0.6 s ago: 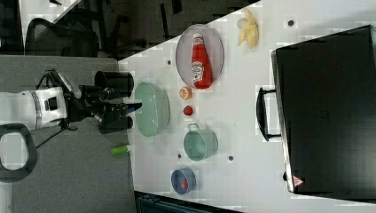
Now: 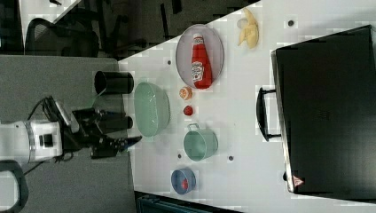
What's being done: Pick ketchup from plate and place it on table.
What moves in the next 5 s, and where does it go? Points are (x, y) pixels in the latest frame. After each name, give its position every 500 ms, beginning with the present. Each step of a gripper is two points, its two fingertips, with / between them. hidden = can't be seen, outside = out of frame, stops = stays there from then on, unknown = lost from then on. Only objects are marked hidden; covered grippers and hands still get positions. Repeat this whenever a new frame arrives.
red ketchup bottle: (201, 62) (201, 62) (201, 62) (201, 62) (201, 62) (202, 62) (202, 61) (200, 59) (189, 56) (157, 47) (167, 78)
black robot gripper: (142, 138)/(125, 115) (165, 123)/(150, 107) (181, 108)/(166, 96) (191, 91)/(176, 85) (201, 74)/(186, 73) (209, 65)/(193, 66) (214, 63)/(198, 64) (210, 62)/(195, 62) (200, 59)/(185, 60) (169, 52)/(153, 53) (181, 84)/(163, 83)

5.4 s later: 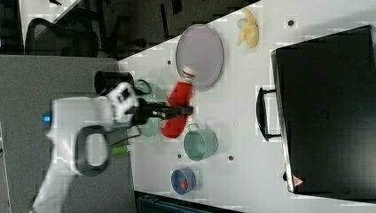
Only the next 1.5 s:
red ketchup bottle: (179, 105) (196, 114) (214, 123) (230, 131)
black robot gripper: (193, 110)/(175, 109) (205, 116)/(187, 113) (216, 121)/(198, 117) (227, 126)/(209, 121)

